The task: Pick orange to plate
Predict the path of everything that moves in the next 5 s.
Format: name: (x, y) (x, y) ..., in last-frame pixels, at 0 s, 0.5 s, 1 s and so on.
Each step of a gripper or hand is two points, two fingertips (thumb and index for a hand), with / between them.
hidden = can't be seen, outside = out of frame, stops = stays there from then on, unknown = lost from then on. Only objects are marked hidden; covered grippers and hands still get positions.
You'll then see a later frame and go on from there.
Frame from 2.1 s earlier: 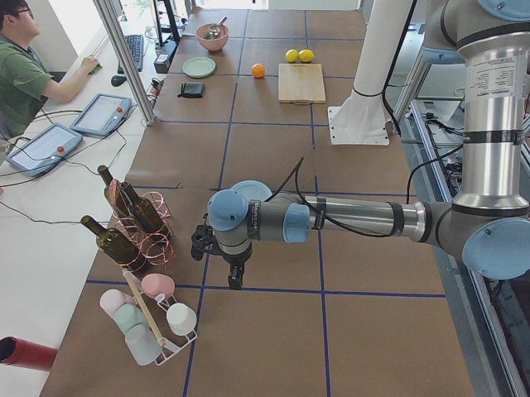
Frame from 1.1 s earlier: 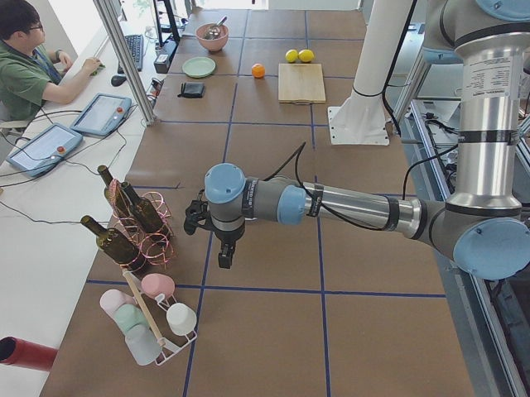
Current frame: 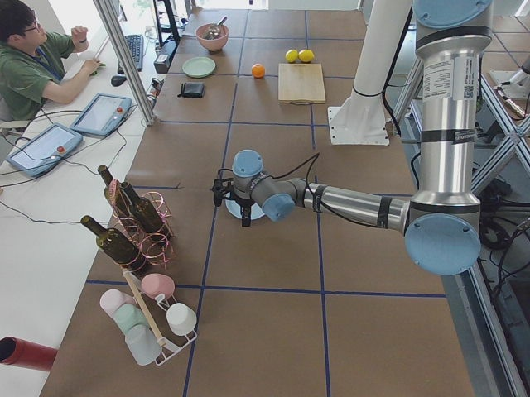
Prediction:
light blue plate: (249, 200) (249, 200) (249, 200) (249, 200) (250, 200) (251, 196) (248, 180) (252, 153) (256, 126) (257, 122) (258, 122)
hand on the left: (79, 37)/(85, 32) (69, 28)/(70, 22) (58, 19)/(54, 11) (53, 14)/(46, 5) (53, 15)/(45, 7) (57, 27)/(50, 22) (57, 28)/(50, 24) (77, 31)/(77, 30) (97, 33)/(103, 36) (116, 37)/(125, 39) (128, 39)/(138, 40)
hand on the right: (94, 61)/(101, 63) (94, 62)/(101, 63) (94, 62)/(102, 64) (105, 67)/(113, 68) (115, 72)/(124, 73) stops
robot's left gripper: (247, 223)/(247, 201) (253, 223)/(252, 203) (254, 226)/(253, 209) (255, 225)/(254, 212) (255, 223)/(255, 215) (256, 213)/(256, 212) (246, 186)/(246, 186) (247, 141)/(247, 141) (263, 134)/(263, 134) (263, 132)/(263, 132) (260, 133)/(256, 123)

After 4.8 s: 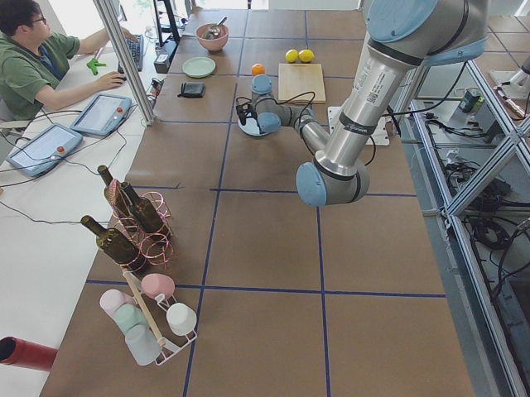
orange: (258, 71) (258, 71) hidden hidden hidden (258, 71) (258, 70) (257, 71) (257, 81) (256, 88) hidden
hand on the left: (128, 39)/(137, 40) (128, 39)/(138, 41) (128, 39)/(138, 40) (99, 32)/(102, 31) (70, 26)/(66, 21) (55, 25)/(47, 19) stops
hand on the right: (117, 74)/(126, 76) (117, 74)/(126, 76) (117, 74)/(126, 76) (117, 74)/(126, 76) (117, 74)/(126, 76) (109, 70)/(117, 72) (98, 67)/(106, 68) (99, 70)/(107, 72) stops
robot's left gripper: (261, 133)/(260, 128) (260, 136)/(253, 120) (256, 135)/(251, 119) (244, 138)/(239, 121) (241, 143)/(238, 125) (241, 144)/(238, 126) (242, 144)/(238, 127) (242, 146)/(238, 129) (242, 151)/(239, 133) (232, 171)/(233, 153) (227, 189)/(231, 170)
robot's right gripper: (250, 8)/(250, 3) (247, 18)/(248, 14) (247, 35)/(248, 29) (253, 59)/(254, 51) (256, 69)/(257, 61) (257, 72)/(258, 64) (257, 75)/(257, 68) (255, 72)/(255, 65) (250, 77)/(251, 69) (251, 100)/(253, 91) (252, 118)/(255, 109)

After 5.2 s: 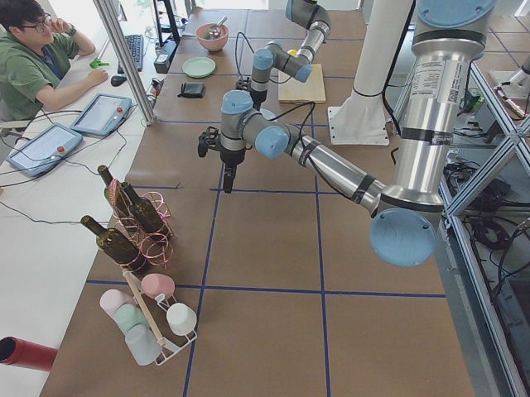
hand on the left: (54, 27)/(48, 22) (54, 27)/(48, 21) (54, 27)/(48, 21) (54, 27)/(48, 21) (54, 27)/(49, 21) (55, 27)/(49, 21) (55, 27)/(49, 22) (55, 27)/(49, 22) outside outside (36, 25)/(31, 22)
robot's left gripper: (228, 192)/(232, 173) (225, 201)/(231, 181) (221, 218)/(228, 198) (225, 262)/(234, 236) (233, 281)/(238, 251) stops
robot's right gripper: (253, 122)/(255, 113) (250, 122)/(253, 111) (246, 95)/(247, 83) (243, 52)/(242, 43) (247, 27)/(244, 20) (252, 11)/(250, 6) (256, 6)/(254, 1) (257, 5)/outside stops

